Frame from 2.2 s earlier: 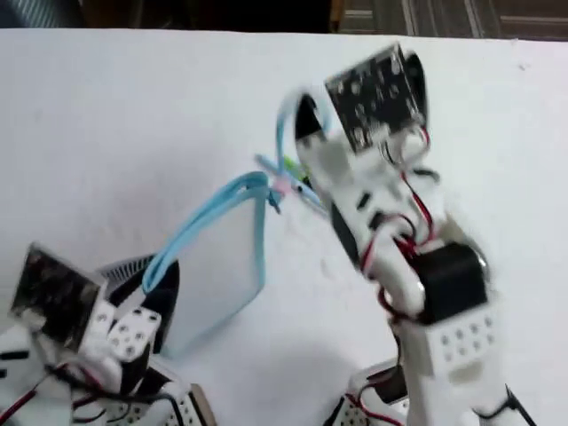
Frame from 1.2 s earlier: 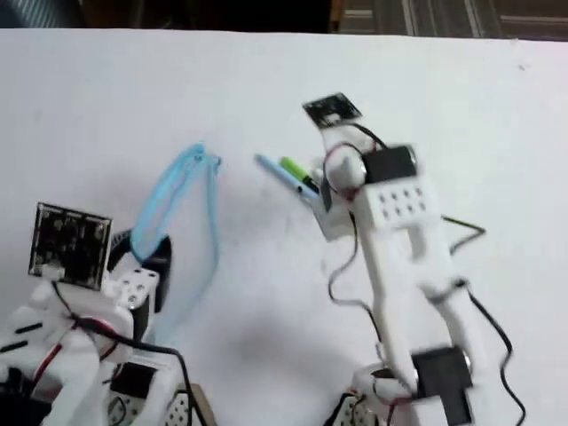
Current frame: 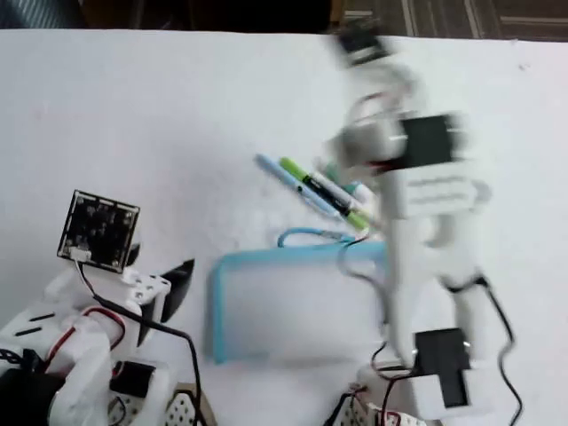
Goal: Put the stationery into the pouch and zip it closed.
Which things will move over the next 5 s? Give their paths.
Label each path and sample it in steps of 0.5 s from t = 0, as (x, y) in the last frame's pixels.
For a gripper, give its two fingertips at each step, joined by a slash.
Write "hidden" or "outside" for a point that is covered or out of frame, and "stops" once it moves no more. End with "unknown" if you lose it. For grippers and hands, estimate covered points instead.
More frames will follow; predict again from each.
translucent pouch with blue trim: (309, 304) (309, 304) (309, 304) (288, 303) (281, 302) (274, 302) (274, 302) (274, 302) (222, 299) (170, 296) (170, 296)
left gripper: (139, 244)/(193, 259) (241, 250)/(280, 261) (197, 266)/(230, 291) (182, 306)/(205, 334) (170, 304)/(190, 323) (158, 302)/(176, 312) (145, 288)/(167, 293) (142, 300)/(165, 304) (112, 274)/(138, 276) (82, 248)/(110, 248) (64, 250)/(91, 253)
right gripper: (353, 160)/(408, 146) outside (475, 297)/(510, 315) (389, 271)/(413, 277) (376, 271)/(398, 273) (364, 271)/(383, 270) (357, 272)/(376, 271) (380, 271)/(399, 272) (315, 284)/(333, 278) (251, 297)/(266, 284) (280, 282)/(297, 264)

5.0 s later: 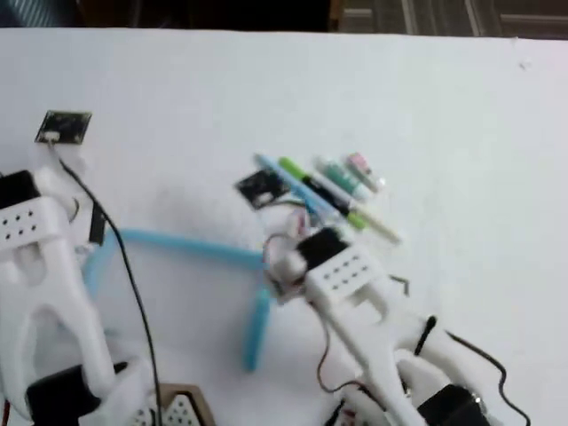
translucent pouch with blue trim: (170, 296) (170, 296) (170, 296) (170, 296) (160, 280) (157, 255) (187, 214) (191, 208) (198, 204) stops
left gripper: (64, 250)/(91, 253) (43, 280)/(73, 282) (48, 287)/(78, 286) (50, 294)/(80, 290) (30, 289)/(61, 282) (12, 282)/(44, 273) outside (77, 192)/(119, 181) (123, 182)/(153, 180) (142, 192)/(162, 192) (144, 194)/(159, 195)
right gripper: (280, 282)/(297, 264) (291, 297)/(300, 269) (288, 294)/(293, 271) (285, 289)/(287, 276) (272, 240)/(279, 233) (254, 187)/(266, 180) (225, 165)/(242, 152) (231, 156)/(245, 144) (241, 151)/(253, 140) (258, 160)/(284, 146) (302, 183)/(363, 161)

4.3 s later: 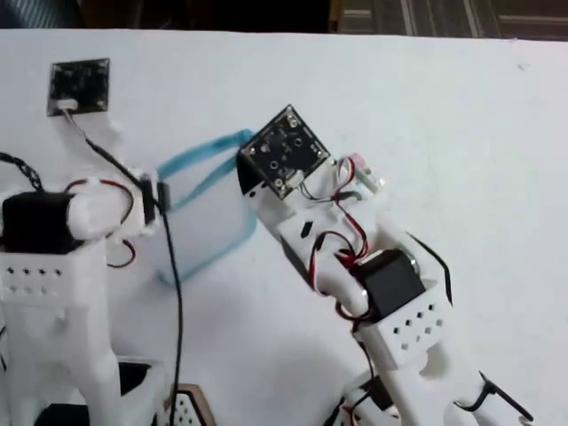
white and cream pen: hidden hidden (357, 207) (353, 210) (349, 213) (345, 217) hidden (335, 149) (283, 84) (241, 80) (213, 113)
green and black highlighter: hidden hidden (322, 193) (320, 194) (317, 194) (314, 194) (331, 165) (329, 165) (298, 247) stops
light blue pen: hidden hidden (299, 187) (299, 190) (299, 192) (298, 195) (307, 180) (305, 209) stops
left gripper: (142, 191)/(163, 191) (143, 193)/(160, 194) (144, 195)/(157, 196) stops
right gripper: (240, 151)/(253, 140) (284, 174)/(332, 155) (328, 197)/(410, 170) (326, 202)/(400, 177) (314, 203)/(368, 181) (302, 203)/(335, 185) (327, 168)/(343, 160) (324, 119)/(341, 115) (277, 31)/(299, 29) (244, 23)/(265, 21) (217, 59)/(235, 62)

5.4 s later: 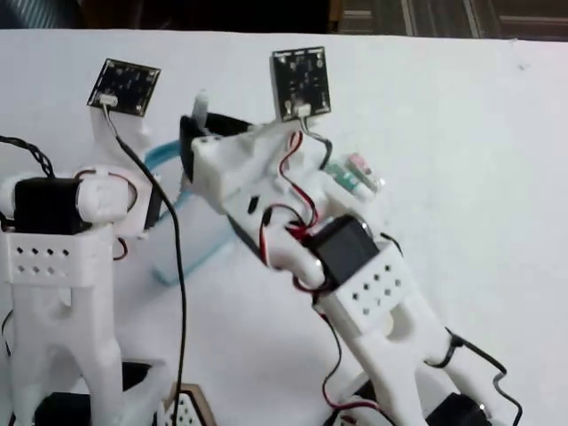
green and black highlighter: hidden (299, 245) (299, 245) (297, 243) (293, 247) (290, 250) (286, 254) (290, 254) (317, 230) (350, 190) (348, 220)
right gripper: (186, 117)/(204, 113) (257, 74)/(321, 72) (296, 211)/(335, 193) (281, 238)/(311, 217) (279, 242)/(307, 222) (277, 246)/(304, 227) (275, 250)/(300, 233) (280, 247)/(293, 237) (308, 223)/(319, 218) (344, 188)/(355, 185) (340, 220)/(350, 215)

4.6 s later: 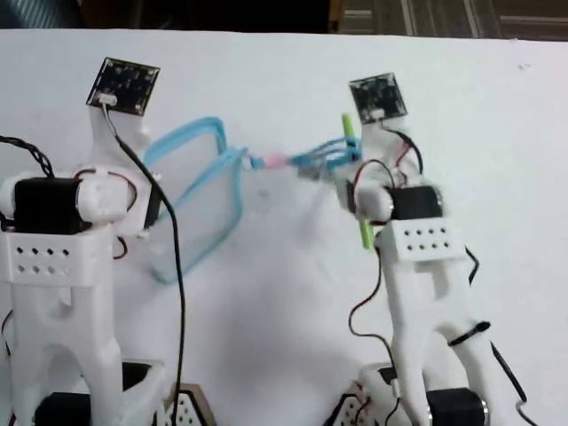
green and black highlighter: (357, 181) (346, 230) (335, 279) (294, 177) (216, 86) (192, 127) (189, 208) stops
light blue pen: hidden hidden (369, 224) hidden hidden (369, 224) (369, 224) hidden (369, 224) (354, 196) (311, 139)
right gripper: (351, 181)/(362, 178) (337, 229)/(347, 224) (322, 278)/(332, 270) (286, 170)/(298, 165) (208, 69)/(225, 67) (184, 108)/(208, 102) (214, 148)/(269, 126) (340, 183)/(385, 169) (348, 212)/(380, 198) (343, 199)/(363, 189) (307, 145)/(320, 141)

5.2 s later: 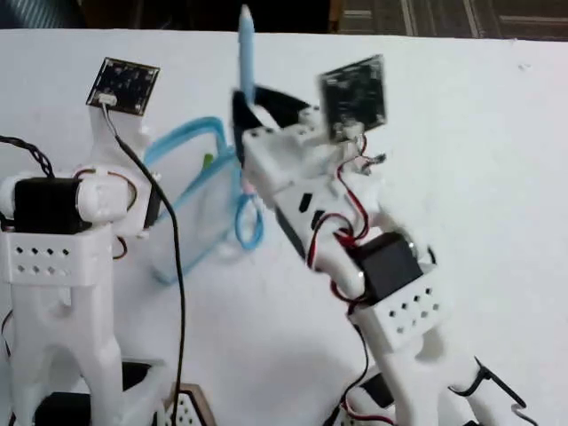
light blue pen: (247, 91) (216, 110) (197, 153) (197, 200) hidden hidden hidden hidden hidden hidden hidden
green and white glue stick: hidden hidden (345, 180) (345, 180) hidden hidden hidden (260, 127) (222, 76) hidden hidden
right gripper: (237, 90)/(255, 86) (207, 106)/(225, 104) (192, 124)/(223, 117) (245, 146)/(294, 131) (320, 173)/(361, 156) (325, 185)/(352, 168) (308, 176)/(325, 164) (252, 142)/(273, 135) (195, 96)/(226, 94) (176, 128)/(212, 122) (165, 147)/(203, 139)

